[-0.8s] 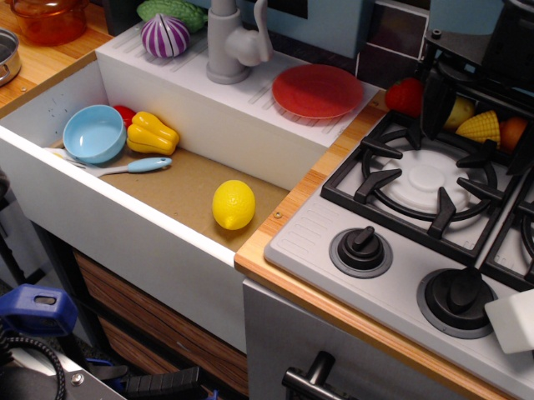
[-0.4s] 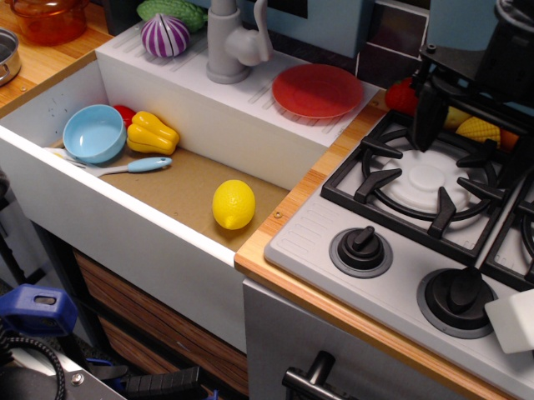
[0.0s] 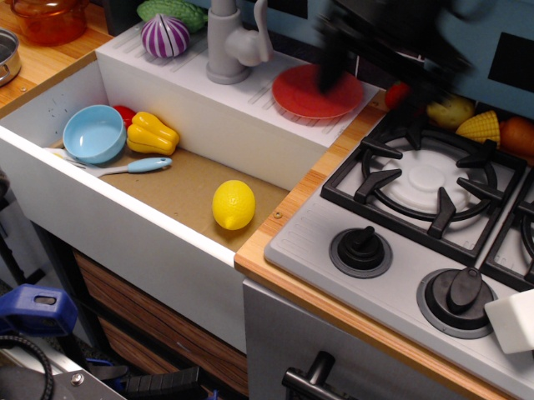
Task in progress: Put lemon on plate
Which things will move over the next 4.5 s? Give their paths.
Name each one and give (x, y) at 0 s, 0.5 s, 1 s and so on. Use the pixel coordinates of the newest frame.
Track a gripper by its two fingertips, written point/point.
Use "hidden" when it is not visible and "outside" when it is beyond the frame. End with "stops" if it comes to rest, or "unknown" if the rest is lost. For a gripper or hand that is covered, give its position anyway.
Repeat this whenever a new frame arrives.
yellow lemon: (234, 205) (234, 205) (234, 205) (234, 205) (231, 202) (226, 199) (226, 166) (256, 96) (316, 63) (313, 65)
black robot gripper: (324, 92)/(397, 125) (291, 122)/(357, 152) (258, 153)/(316, 180) (225, 183)/(276, 207) (211, 195)/(259, 216) (201, 201)/(247, 219) (202, 168)/(247, 188) (232, 91)/(277, 123) (297, 58)/(334, 90) (296, 42)/(326, 80)

